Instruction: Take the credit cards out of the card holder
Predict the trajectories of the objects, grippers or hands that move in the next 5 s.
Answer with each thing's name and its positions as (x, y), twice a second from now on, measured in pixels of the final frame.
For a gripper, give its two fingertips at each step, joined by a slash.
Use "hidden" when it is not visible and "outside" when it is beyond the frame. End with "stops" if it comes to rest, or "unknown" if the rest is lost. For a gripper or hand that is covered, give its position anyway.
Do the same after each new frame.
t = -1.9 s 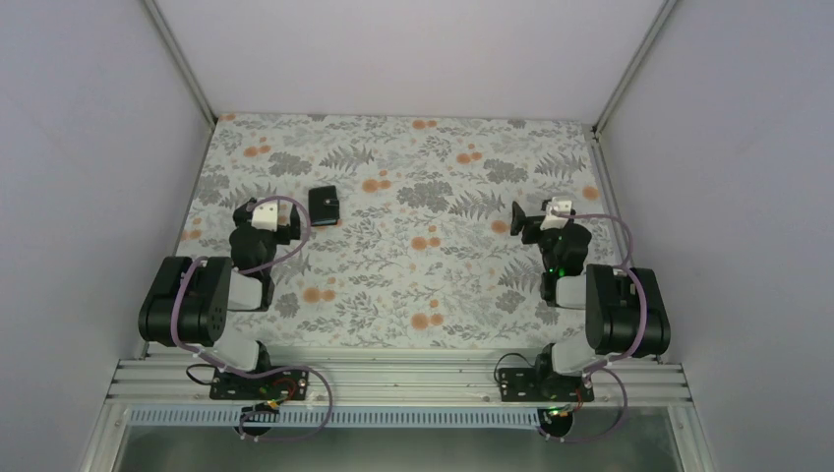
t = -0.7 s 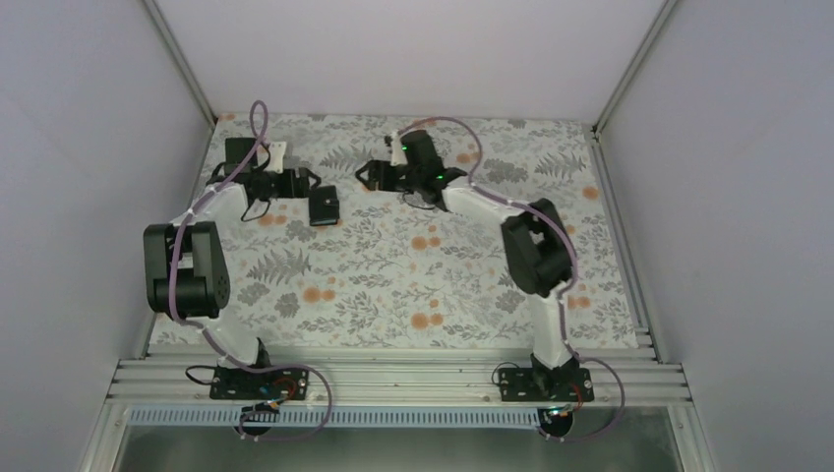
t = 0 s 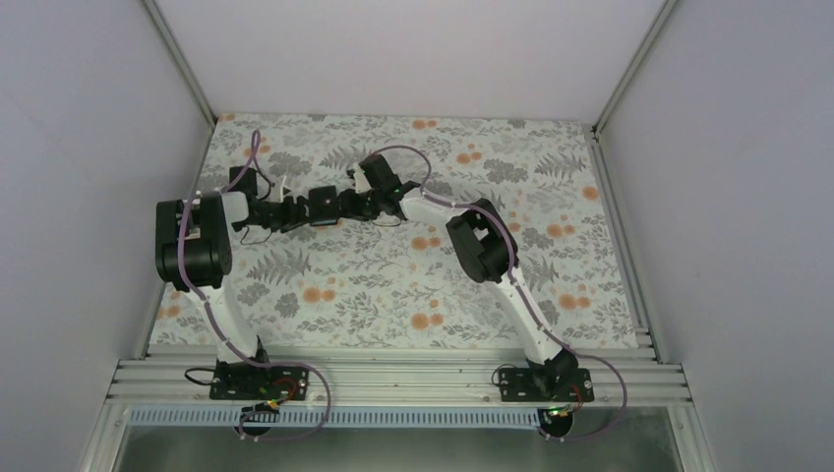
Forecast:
black card holder: (323, 205) (325, 201) (327, 178) (341, 151) (353, 155) (353, 163) (352, 175) (347, 162) (336, 152) stops
robot's left gripper: (310, 220)/(323, 213) (315, 214)/(317, 213) (314, 196)/(317, 196) (318, 158)/(319, 161) (328, 166)/(329, 170) (327, 165)/(333, 191) (345, 178)/(346, 193) (341, 169)/(343, 173) (329, 154)/(332, 157) stops
robot's right gripper: (328, 212)/(338, 214) (332, 215)/(335, 215) (344, 208)/(358, 207) (378, 145)/(387, 124) (360, 160)/(359, 139) (360, 156)/(360, 149) (355, 174)/(354, 167) (359, 153)/(369, 137) (345, 148)/(361, 142) (327, 151)/(340, 146) (328, 151)/(340, 147)

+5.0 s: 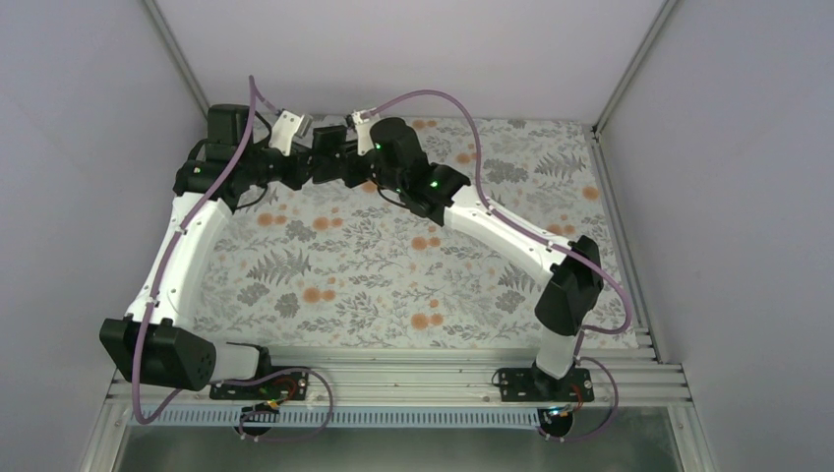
black card holder: (330, 154) (330, 155) (331, 156) (338, 161) (344, 163) (350, 172) (353, 177) (353, 181) (354, 187) (357, 189) (358, 175)
robot's left gripper: (324, 157)/(327, 159) (323, 158)/(327, 160) (323, 159)/(327, 161) (332, 163)/(336, 165) (337, 165)/(340, 168) (345, 174)/(346, 177) (347, 179)/(348, 183) (347, 183)/(348, 187) (350, 190)/(350, 193) (350, 191)/(351, 196) (327, 160)/(352, 185)
robot's right gripper: (328, 151)/(340, 147) (330, 155)/(346, 149) (337, 154)/(339, 153) (379, 157)/(381, 156) (378, 171)/(392, 155) (378, 173)/(384, 156) (377, 172)/(383, 156) (373, 182)/(379, 161) (366, 193)/(370, 167) (365, 195)/(365, 192) (376, 168)/(378, 167)

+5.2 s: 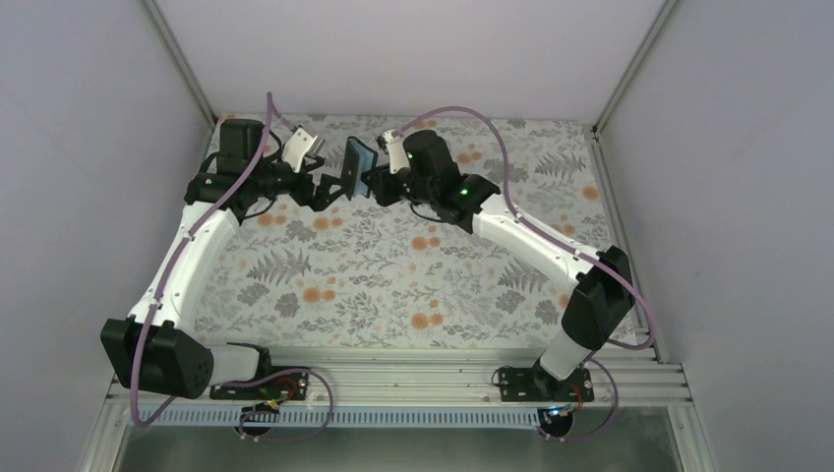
black card holder: (358, 167) (347, 160) (347, 159) (354, 162) (362, 161) (353, 160) (339, 164) (336, 166) (342, 170) (344, 173) (348, 177)
red credit card: hidden hidden hidden hidden hidden hidden hidden (335, 172) (340, 172) (343, 175) (353, 183)
robot's left gripper: (324, 162)/(350, 186) (318, 159)/(347, 181) (310, 152)/(337, 174) (322, 159)/(337, 178) (318, 156)/(339, 179) (316, 154)/(343, 178) (305, 152)/(336, 172) (313, 159)/(327, 168) (326, 169)/(327, 170) (327, 170)/(328, 171) (312, 160)/(324, 169)
robot's right gripper: (363, 176)/(366, 175) (350, 171)/(353, 170) (358, 170)/(361, 168) (367, 170)/(369, 168) (366, 170)/(368, 169) (354, 169)/(356, 168) (348, 174)/(350, 173) (347, 180)/(348, 178) (355, 184)/(370, 167) (350, 180)/(355, 172) (364, 180)/(366, 177)

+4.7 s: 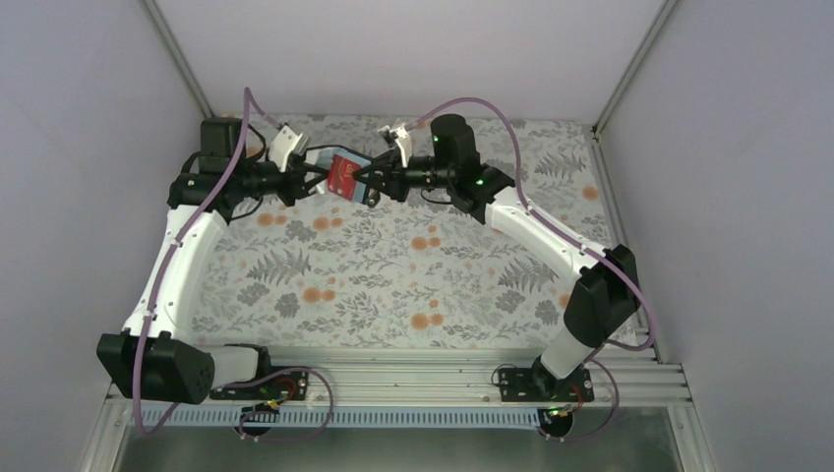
black card holder: (343, 173) (353, 181) (364, 175) (354, 183) (358, 182) (360, 185) stops
red credit card: (343, 177) (362, 189) (371, 181) (355, 194) (357, 192) (361, 192) (365, 198) stops
robot's left gripper: (326, 171)/(328, 173) (295, 152)/(311, 160) (326, 160)/(335, 170) (351, 177)/(357, 183) (341, 170)/(350, 178) (354, 185)/(356, 188) (357, 192)/(358, 194) stops
robot's right gripper: (354, 175)/(356, 172) (373, 185)/(375, 182) (387, 168)/(391, 166) (358, 185)/(362, 184) (368, 186)/(371, 183) (370, 187)/(372, 184) (367, 189)/(370, 179) (369, 203)/(370, 189) (370, 199)/(370, 195) stops

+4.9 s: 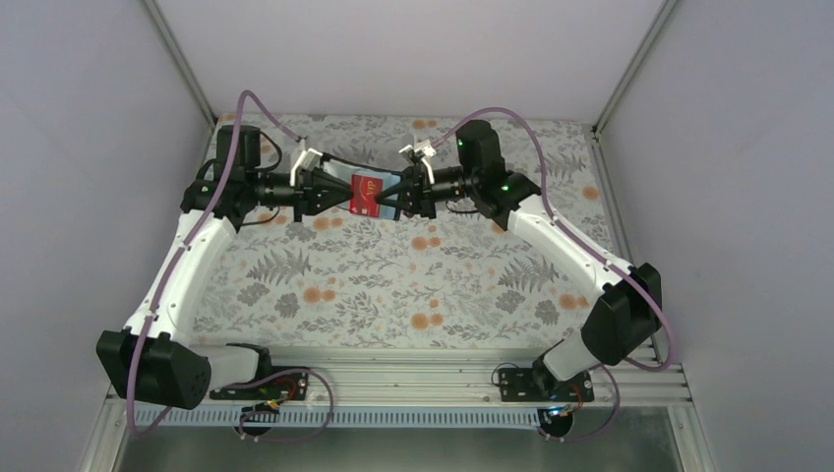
black card holder: (362, 189) (363, 190) (360, 190) (365, 192) (392, 171) (429, 155) (450, 151) stops
red credit card: (366, 196) (366, 198) (362, 198) (367, 199) (359, 193) (351, 211) (350, 245) (353, 260) (356, 250) (359, 238) (361, 241)
robot's left gripper: (352, 190)/(353, 194) (357, 197)/(357, 198) (351, 196)/(352, 198) (354, 198)/(354, 199) (347, 194)/(347, 195) (348, 209)/(349, 210) (350, 257)/(350, 258) (350, 259)/(350, 260) (360, 236)/(360, 237) (359, 233)/(359, 234) (362, 222)/(361, 237)
robot's right gripper: (375, 200)/(376, 196) (376, 202)/(376, 198) (377, 202)/(377, 199) (385, 201)/(385, 197) (406, 190)/(406, 187) (448, 159)/(451, 158) (455, 161)/(458, 161) stops

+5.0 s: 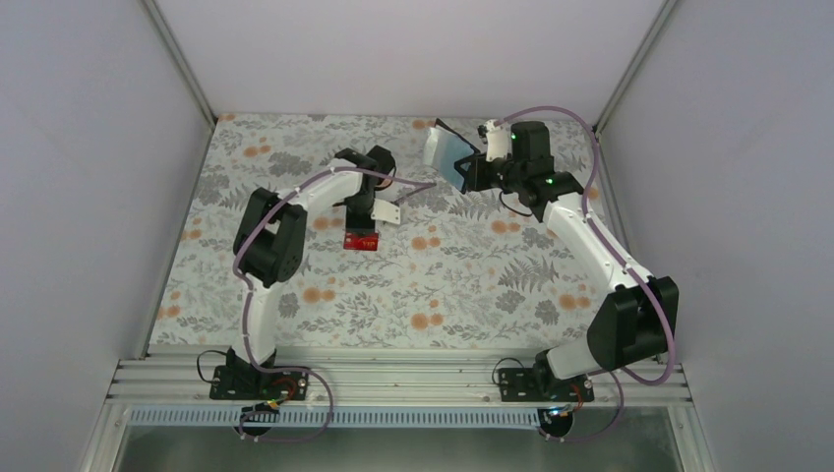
black card holder: (452, 154) (439, 159) (403, 182) (387, 194) (386, 196) (385, 195) (377, 190) (380, 189) (385, 192) (387, 194) (399, 179)
robot's left gripper: (362, 222)/(361, 236) (364, 164)/(370, 202) (354, 160)/(374, 190) (371, 185)/(373, 200) (372, 194)/(372, 196) (371, 195)/(371, 197) (367, 191)/(367, 193) (372, 177)/(377, 204) (383, 195)/(383, 198) (384, 196)/(384, 200) (339, 149)/(353, 160)
robot's right gripper: (456, 164)/(460, 164) (451, 166)/(455, 166) (408, 193)/(409, 190) (401, 206)/(402, 202) (404, 208)/(405, 191) (406, 201)/(407, 192) (391, 198)/(392, 193) (385, 195)/(387, 191) (392, 201)/(394, 193) (395, 199)/(396, 195) (404, 184)/(406, 181)

